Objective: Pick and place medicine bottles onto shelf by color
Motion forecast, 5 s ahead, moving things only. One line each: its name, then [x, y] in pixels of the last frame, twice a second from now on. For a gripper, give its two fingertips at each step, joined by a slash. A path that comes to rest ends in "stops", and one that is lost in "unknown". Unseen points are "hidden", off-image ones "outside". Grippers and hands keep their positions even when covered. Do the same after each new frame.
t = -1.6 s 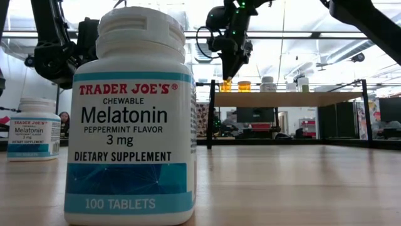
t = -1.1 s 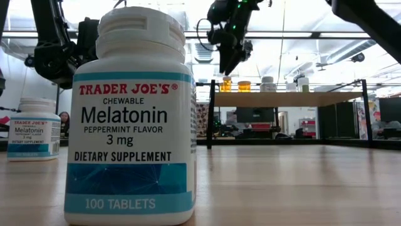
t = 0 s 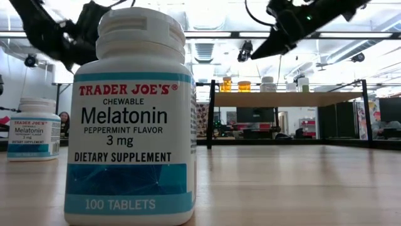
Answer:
orange pill bottle with white cap: hidden hidden hidden hidden hidden hidden [237, 124] [235, 130] [233, 136] stops
robot's left gripper: [172, 82]/[172, 82] [120, 96]/[127, 95] [105, 116]/[119, 119] [113, 125]/[123, 128] [135, 109]/[142, 108] [203, 82]/[209, 77] [235, 110]/[242, 109] [231, 115]/[238, 115] [230, 111]/[240, 110] [202, 80]/[206, 75] [171, 71]/[172, 69]
robot's right gripper: [250, 57]/[250, 57] [257, 64]/[257, 64] [258, 66]/[258, 66] [257, 66]/[257, 66] [258, 66]/[258, 66] [261, 59]/[261, 59] [268, 53]/[268, 53] [268, 54]/[268, 54] [268, 54]/[268, 54] [258, 75]/[258, 79] [231, 90]/[232, 98]

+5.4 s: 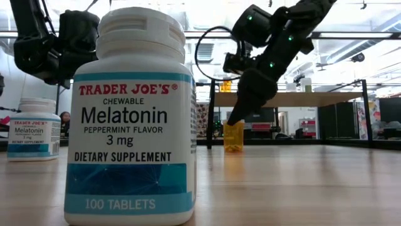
orange pill bottle with white cap: [233, 136] [233, 136] [238, 111] [246, 77] [248, 85] stops
robot's right gripper: [228, 122]/[229, 121] [230, 126]/[230, 124] [226, 72]/[229, 75] [242, 68]/[248, 69] [244, 80]/[251, 80] [243, 80]/[252, 80] [243, 48]/[252, 51] [244, 2]/[244, 3] outside outside/[163, 44] [121, 22]/[153, 61]

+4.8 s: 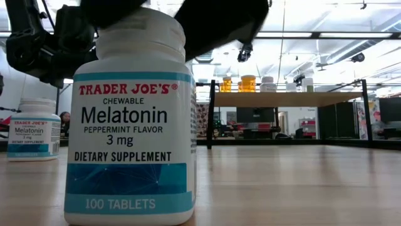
white melatonin bottle: [131, 117] [144, 109] [190, 99] [235, 89] [270, 82] stops
robot's left gripper: [172, 73]/[172, 72] [172, 74]/[172, 73] [171, 73]/[171, 72] [172, 71]/[172, 70] [172, 69]/[172, 68] [172, 69]/[172, 68] [172, 69]/[172, 68] [172, 72]/[172, 71] [168, 71]/[167, 70] [164, 76]/[164, 75] [163, 78]/[163, 77]
robot's right gripper: [119, 16]/[159, 64] [138, 17]/[155, 46] outside [272, 46]/[270, 48] [268, 72]/[266, 74] [270, 72]/[269, 73] [270, 73]/[268, 75] [273, 43]/[273, 46] [262, 21]/[260, 24] [245, 24]/[234, 48] [179, 83]/[175, 99]

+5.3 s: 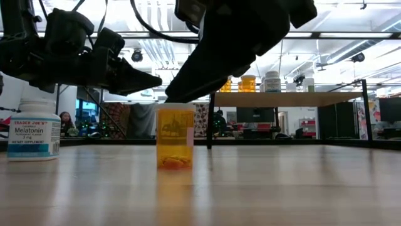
orange pill bottle with pink label: [175, 136] [175, 136] [194, 94] [213, 53] [243, 57] [253, 74] [252, 78] [251, 80] stops
robot's left gripper: [163, 78]/[163, 77] [164, 77]/[163, 77] [163, 78]/[163, 77] [164, 77]/[163, 76] [164, 77]/[163, 76] [164, 77]/[163, 76] [164, 77]/[163, 76] [164, 77]/[163, 76] [164, 77]/[163, 76] [163, 75]/[163, 74] [162, 62]/[162, 62]
robot's right gripper: [172, 93]/[169, 104] [173, 104]/[172, 111] [171, 115]/[170, 118] [192, 56]/[193, 62] [248, 52]/[255, 53] [248, 71]/[256, 74] [244, 74]/[252, 76] [244, 72]/[254, 74] [245, 72]/[257, 73] [242, 54]/[254, 56] [253, 40]/[254, 41]

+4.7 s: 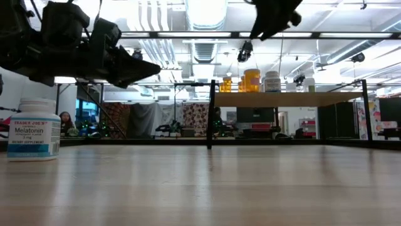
white melatonin bottle: [34, 130] [34, 130] [40, 130] [46, 129] [47, 133] [44, 139] [44, 144] [55, 151] [55, 151] [55, 151] [60, 148]
robot's left gripper: [162, 66]/[162, 65] [144, 61]/[143, 61] [61, 79]/[47, 70] [56, 102]/[37, 94] [53, 107]/[37, 104] [48, 106]/[12, 110] [67, 132]/[39, 142] [70, 113]/[57, 114] [77, 85]/[76, 85] [79, 95]/[79, 95] [79, 99]/[78, 98]
robot's right gripper: [250, 39]/[260, 40] [251, 44]/[251, 44] [258, 53]/[258, 53] [260, 50]/[260, 50] [260, 50]/[260, 50] [263, 55]/[263, 55] [264, 53]/[264, 53] [254, 50]/[253, 51] [163, 47]/[165, 67] [77, 110]/[98, 117] [74, 162]/[90, 157]

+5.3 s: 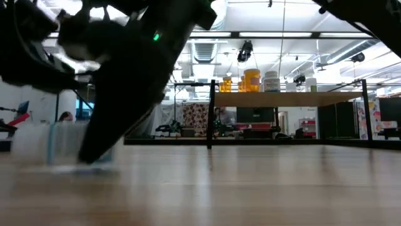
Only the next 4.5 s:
white melatonin bottle: [65, 144] [143, 101] [174, 23] [176, 13] [178, 13] [177, 50] [176, 87] [189, 111] [205, 131] [203, 132]
robot's left gripper: [83, 83]/[82, 82] [101, 32]/[98, 32] [144, 18]/[136, 14] outside outside outside [173, 59]/[168, 52] [200, 104]/[201, 100] [209, 116]/[211, 113] [209, 113]/[211, 109]
robot's right gripper: [91, 153]/[98, 151] [152, 104]/[149, 116] [176, 18]/[170, 43] outside/[172, 27] outside/[173, 23] outside/[190, 23] [270, 35]/[264, 43] [275, 61]/[275, 61] stops

